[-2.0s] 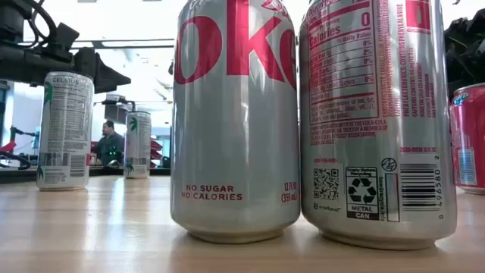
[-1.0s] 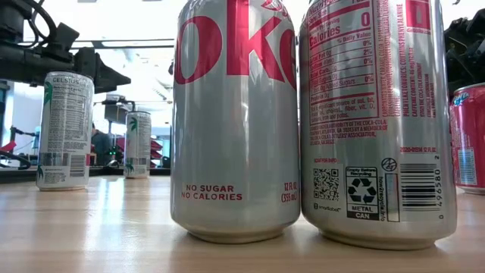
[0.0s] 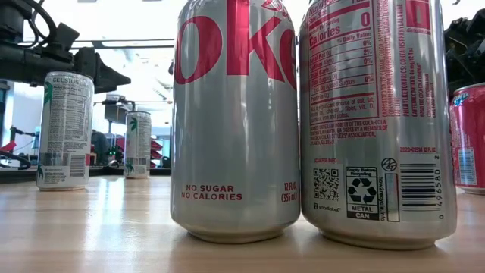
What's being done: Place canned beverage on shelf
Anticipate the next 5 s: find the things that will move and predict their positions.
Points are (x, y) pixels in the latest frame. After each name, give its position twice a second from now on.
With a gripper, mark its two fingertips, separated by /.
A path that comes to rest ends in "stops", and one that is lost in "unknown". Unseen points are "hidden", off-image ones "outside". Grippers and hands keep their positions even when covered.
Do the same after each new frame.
robot's left gripper: (114, 87)/(128, 81) (114, 87)/(128, 81) (114, 87)/(128, 81) (115, 61)/(125, 44) (111, 1)/outside (125, 13)/(150, 3) (145, 34)/(173, 27) (135, 72)/(167, 68) (118, 89)/(151, 90) (117, 112)/(150, 114) (121, 124)/(151, 126)

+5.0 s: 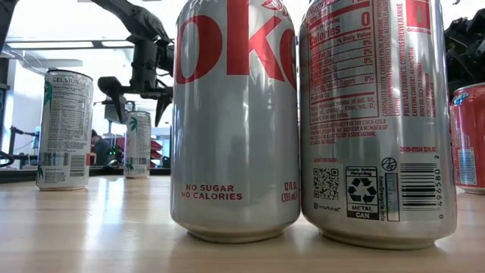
white Celsius Peach Vibe can: (137, 145) (139, 145) (137, 144) (129, 143) (132, 143) (150, 142) stops
robot's left gripper: (121, 124)/(151, 126) (127, 124)/(147, 126) (126, 123)/(148, 126) (119, 119)/(138, 125) (123, 119)/(137, 125) (140, 118)/(153, 121) (147, 118)/(161, 120) (138, 121)/(154, 124) (136, 118)/(160, 121) (136, 115)/(170, 116) (141, 105)/(174, 109)

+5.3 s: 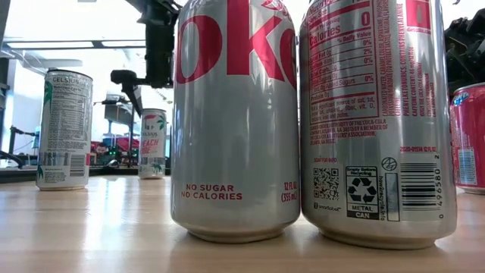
white Celsius Peach Vibe can: (152, 143) (153, 143) (154, 143) (154, 143) (163, 125) (171, 107) hidden hidden hidden hidden hidden
robot's left gripper: (142, 116)/(176, 119) (134, 127)/(169, 126) (142, 127)/(171, 127) (146, 127)/(165, 128) (149, 118)/(167, 117) (170, 86)/(187, 85) (193, 63)/(209, 61) (219, 41)/(234, 36) (250, 34)/(265, 26) (265, 45)/(280, 38) (270, 79)/(285, 74)

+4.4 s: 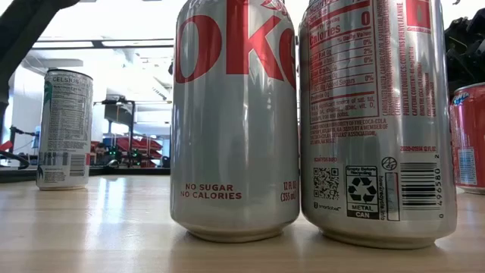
robot's left gripper: (264, 37)/(279, 30) (269, 76)/(285, 72) (271, 93)/(285, 89) (269, 105)/(283, 103) (267, 114)/(281, 112) (262, 115)/(277, 114) (264, 115)/(279, 113) (261, 114)/(280, 112) (262, 114)/(281, 112) (262, 110)/(281, 108) (261, 110)/(281, 108)

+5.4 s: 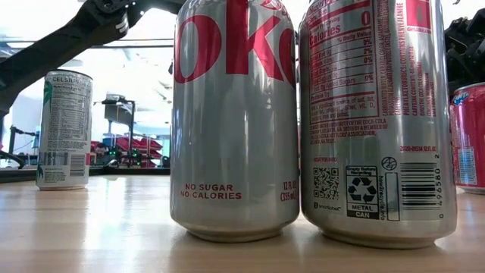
white Celsius Peach Vibe can: (65, 130) (65, 130) (65, 130) (65, 130) (65, 130) (65, 130) (65, 130) (65, 130) (70, 131) (77, 131) (70, 129)
robot's left gripper: (260, 110)/(280, 108) (246, 89)/(267, 82) (214, 76)/(237, 69) (188, 62)/(215, 56) (149, 33)/(185, 27) (97, 22)/(143, 25) (55, 37)/(105, 45) (52, 60)/(100, 68) (51, 87)/(100, 93) (71, 98)/(106, 100) (53, 91)/(97, 99)

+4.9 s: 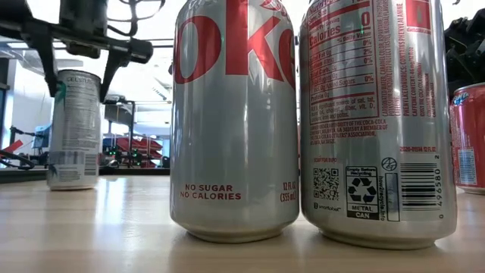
white Celsius Peach Vibe can: (75, 130) (52, 125) (49, 125) (74, 129) (86, 131) (97, 132) stops
robot's left gripper: (60, 94)/(100, 99) (44, 82)/(83, 97) (53, 84)/(85, 99) (72, 90)/(99, 101) (80, 95)/(110, 103) (98, 83)/(143, 90) (104, 70)/(160, 71) (77, 72)/(132, 71) (76, 82)/(119, 81) (89, 86)/(115, 85) (89, 85)/(118, 84)

